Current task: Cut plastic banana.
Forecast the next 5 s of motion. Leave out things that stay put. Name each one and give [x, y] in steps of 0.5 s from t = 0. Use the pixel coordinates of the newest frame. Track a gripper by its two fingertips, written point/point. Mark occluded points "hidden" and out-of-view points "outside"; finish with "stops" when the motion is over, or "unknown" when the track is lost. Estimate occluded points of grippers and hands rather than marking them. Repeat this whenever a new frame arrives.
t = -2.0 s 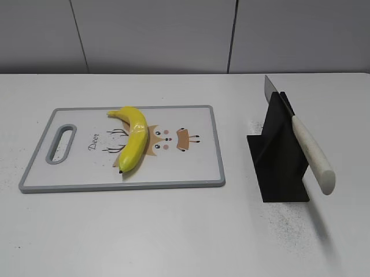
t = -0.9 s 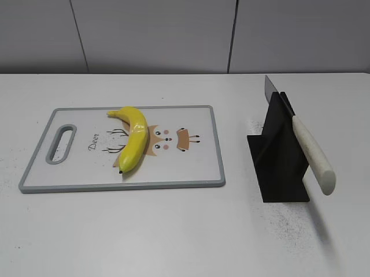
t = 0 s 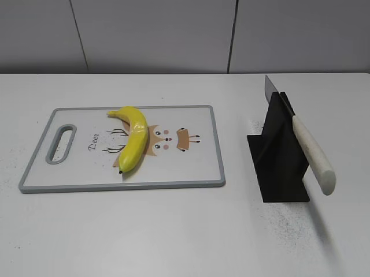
knife with white handle: [295, 128] [295, 128] [295, 128] [295, 128] [295, 128] [297, 129] [310, 104] [317, 79] [291, 41] [240, 36] [187, 76]
robot's right gripper: outside outside [350, 110]/outside [307, 152]/[348, 143] [297, 171]/[322, 166] [304, 170]/[316, 168] [318, 130]/[331, 129] [326, 103]/[339, 103] [311, 68]/[322, 66] [269, 58]/[276, 52] [236, 88]/[238, 80]

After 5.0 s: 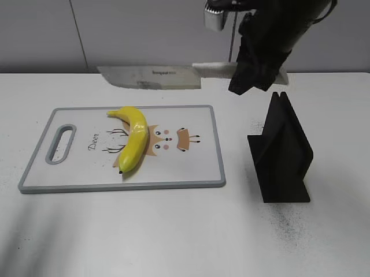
knife with white handle: [187, 76] [161, 91] [142, 100] [142, 103] [148, 104] [153, 123] [152, 107] [157, 83] [170, 71] [182, 58] [201, 32]
robot's left gripper: outside [52, 48]/[58, 85] [97, 73]/[96, 102] [102, 101]/[102, 107] [111, 110]/[111, 110] [120, 129]/[120, 129] [116, 109]/[116, 109] [107, 85]/[107, 85] [106, 70]/[107, 96] [78, 33]/[96, 64] outside/[30, 50]
robot's right gripper: [236, 88]/[238, 80] [211, 94]/[210, 87] [193, 102]/[192, 95] [191, 105]/[191, 98] [198, 103]/[197, 97] [203, 137]/[202, 132] [202, 114]/[201, 108] [204, 94]/[203, 87] [209, 98]/[208, 92] [214, 92]/[215, 86] [226, 52]/[232, 49]

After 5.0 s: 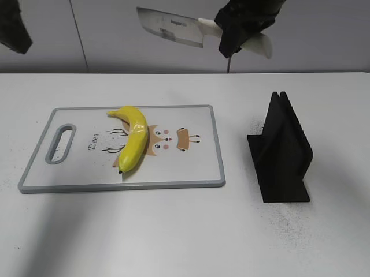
knife with white handle: [201, 32] [262, 9] [320, 61] [314, 83] [309, 104] [303, 123] [298, 127] [296, 128] stops
robot's left gripper: outside/[30, 50] outside outside outside outside stops
robot's right gripper: [226, 52]/[232, 49] [270, 26]/[280, 25] [327, 83]/[339, 83] [316, 111]/[328, 111] [314, 128]/[326, 128] [309, 148]/[320, 148] [292, 153]/[318, 155] [320, 127]/[365, 125] outside outside outside

